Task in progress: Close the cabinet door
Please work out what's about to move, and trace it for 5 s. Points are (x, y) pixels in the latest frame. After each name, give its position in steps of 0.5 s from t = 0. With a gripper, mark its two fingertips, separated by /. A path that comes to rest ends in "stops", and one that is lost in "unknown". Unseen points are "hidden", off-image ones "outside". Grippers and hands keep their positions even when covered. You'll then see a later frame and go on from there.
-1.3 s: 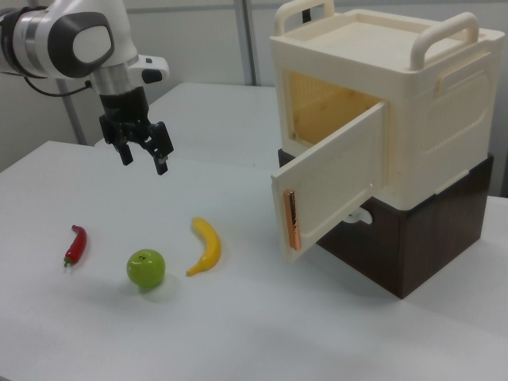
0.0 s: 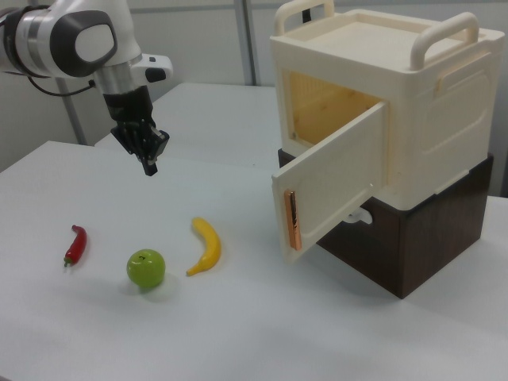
cream cabinet door with copper handle: (332, 179) (332, 179) (332, 179) (332, 179) (328, 176) (320, 166) (311, 157) (317, 145) (325, 133) (329, 129) (331, 127)
gripper: (153, 174)/(152, 174) (181, 157)/(181, 157) (231, 135)/(231, 135) (299, 123)/(299, 123) (334, 141)/(334, 141) (331, 155)/(331, 155) (306, 141)/(305, 141) (276, 124)/(276, 123) (285, 107)/(285, 107) (301, 92)/(301, 92) (305, 90)/(305, 90)

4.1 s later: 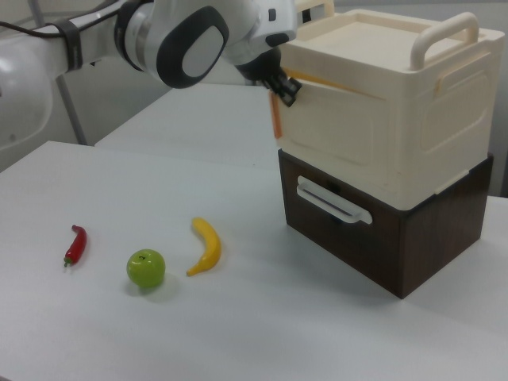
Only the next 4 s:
gripper: (292, 102)/(291, 102) (302, 92)/(302, 92) (305, 90)/(305, 90) (299, 99)/(298, 99) (232, 132)/(232, 132) (168, 153)/(167, 153) (131, 164)/(130, 164) (133, 165)/(122, 163) (148, 161)/(113, 157)

